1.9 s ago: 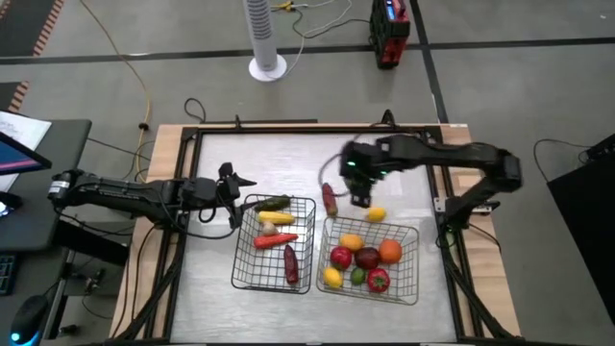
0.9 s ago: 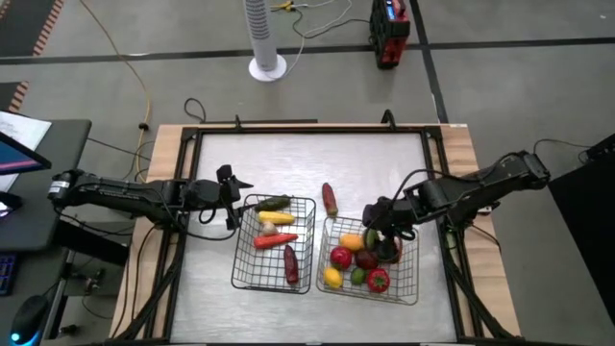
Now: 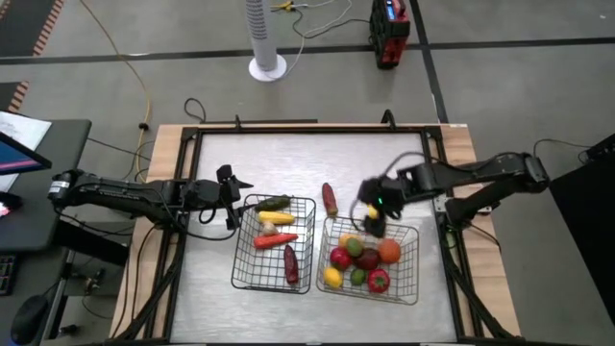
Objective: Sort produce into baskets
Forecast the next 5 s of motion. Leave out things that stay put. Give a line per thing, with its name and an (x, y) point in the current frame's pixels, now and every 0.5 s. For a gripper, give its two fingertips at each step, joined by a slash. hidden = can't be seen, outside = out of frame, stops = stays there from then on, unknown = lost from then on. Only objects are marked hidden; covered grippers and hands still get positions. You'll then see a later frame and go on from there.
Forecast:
long red pepper: (330, 200) (330, 200) (330, 200) (330, 200) (331, 201) (333, 201) (335, 201) (338, 194) (320, 177) (294, 225) (282, 254)
robot's left gripper: (253, 187)/(256, 204) (251, 197)/(250, 214) (250, 199)/(249, 216) (252, 195)/(250, 212) (259, 187)/(260, 205) (261, 186)/(263, 203) (261, 184)/(263, 201) (261, 182)/(263, 199) (249, 177)/(251, 195) (248, 175)/(250, 192) (251, 178)/(255, 194)
robot's right gripper: (362, 226)/(368, 206) (338, 187)/(348, 172) (330, 189)/(338, 174) (326, 194)/(335, 179) (326, 197)/(334, 182) (322, 203)/(329, 188) (329, 201)/(335, 188) (330, 196)/(332, 190) (317, 180)/(318, 172) (281, 222)/(278, 210) (293, 204)/(291, 185)

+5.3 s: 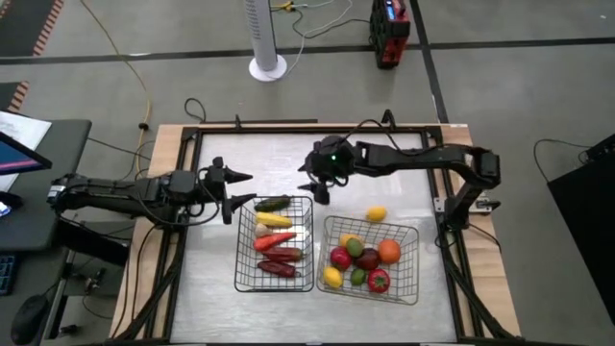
dark green cucumber: (273, 204) (273, 204) (273, 204) (273, 204) (272, 203) (272, 203) (271, 202) (271, 199) (272, 187) (286, 185) (300, 188)
robot's right gripper: (298, 189)/(299, 172) (297, 180)/(298, 165) (294, 195)/(293, 181) (293, 203)/(291, 189) (291, 201)/(289, 190) (292, 200)/(291, 192) (292, 195)/(292, 193) (292, 192)/(292, 192) (293, 181)/(293, 181) (292, 176)/(292, 176) (296, 173)/(296, 173)

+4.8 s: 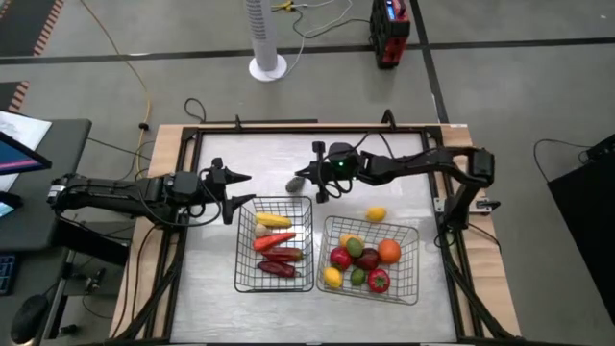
dark green cucumber: (295, 184) (307, 194) (308, 194) (309, 194) (310, 195) (315, 197) (320, 194) (317, 182) (303, 196) (291, 233) (293, 236)
robot's right gripper: (296, 173)/(296, 173) (299, 176)/(300, 170) (306, 177)/(307, 164) (305, 188)/(304, 176) (311, 196)/(309, 184) (323, 201)/(319, 188) (329, 200)/(325, 191) (323, 187)/(321, 180) (305, 192)/(303, 182) (302, 217)/(298, 200) (357, 200)/(355, 184)

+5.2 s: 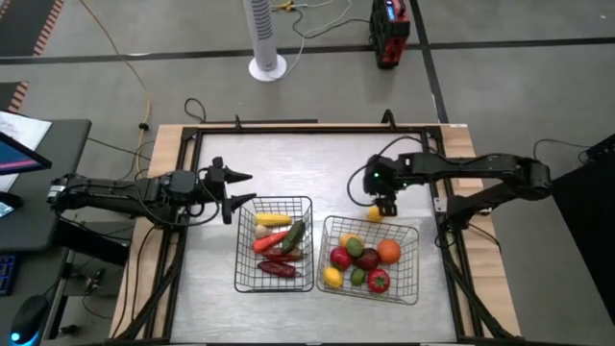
green avocado: (354, 247) (355, 250) (357, 253) (357, 257) (357, 262) stops
silver wire basket: (369, 259) (369, 264) (370, 268) (370, 273) (369, 278) stops
robot's left gripper: (253, 178)/(256, 194) (252, 176)/(256, 192) (252, 176)/(256, 192) (252, 176)/(256, 192) (252, 176)/(256, 192) (252, 176)/(256, 192) (252, 176)/(256, 192) (255, 193)/(255, 209) stops
robot's right gripper: (372, 202)/(371, 186) (379, 207)/(376, 192) (380, 208)/(377, 193) (377, 209)/(376, 193) (373, 212)/(373, 195) (378, 220)/(377, 203) (373, 222)/(373, 206) (371, 226)/(370, 211) stops

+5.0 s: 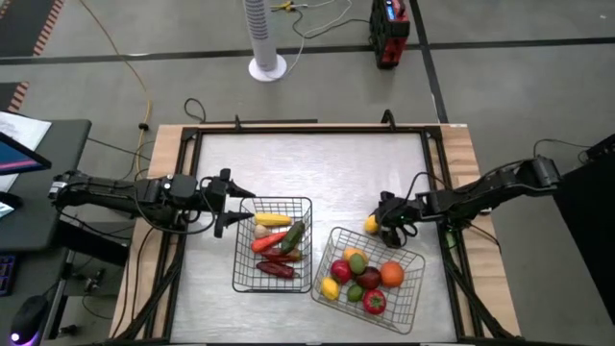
green avocado: (357, 263) (357, 263) (357, 263) (357, 263) (357, 265) (357, 265) (357, 261) (356, 240) (356, 232) (356, 231) (367, 238)
yellow lemon: (372, 224) (370, 197) (367, 196) (361, 228) (340, 252) (340, 252) (340, 249) (337, 229) (336, 222) (336, 222) (345, 240)
silver wire basket: (369, 280) (369, 280) (369, 280) (369, 280) (369, 280) (369, 280) (371, 273) (368, 250) (369, 239) (369, 237) (384, 242)
robot's right gripper: (371, 231)/(370, 215) (368, 216)/(368, 200) (358, 180)/(364, 163) (361, 239)/(355, 221) (360, 238)/(358, 216) (377, 246)/(376, 229) (387, 248)/(389, 236) (384, 223)/(385, 222) (381, 211)/(380, 205) (378, 213)/(374, 198) (375, 211)/(369, 205)

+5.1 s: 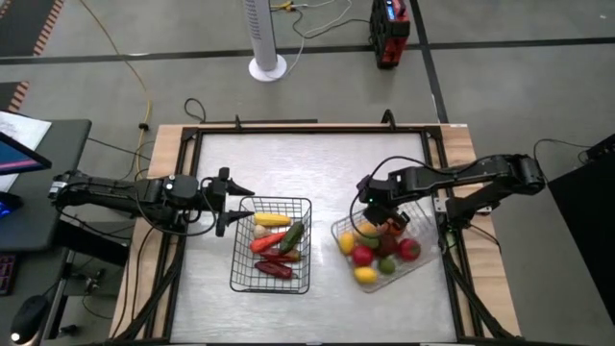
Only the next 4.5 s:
green avocado: (368, 239) (360, 235) (357, 234) (357, 236) (355, 242) stops
yellow lemon: (346, 242) (337, 230) (336, 223) (336, 223) (334, 232) stops
silver wire basket: (386, 243) (375, 238) (370, 237) (368, 240) stops
robot's left gripper: (254, 195)/(254, 212) (254, 195)/(254, 212) (254, 195)/(254, 212) (254, 195)/(254, 212) (254, 195)/(254, 212) (252, 181)/(255, 198) (237, 171)/(242, 188) (230, 179)/(232, 195) (236, 187)/(238, 202) (236, 183)/(239, 198)
robot's right gripper: (375, 211)/(369, 205) (372, 207)/(371, 200) (370, 210)/(370, 203) (370, 213)/(366, 201) (366, 217)/(360, 208) (355, 207)/(354, 194) (355, 199)/(356, 187) (364, 194)/(365, 182) (372, 200)/(372, 188) (373, 208)/(372, 195)

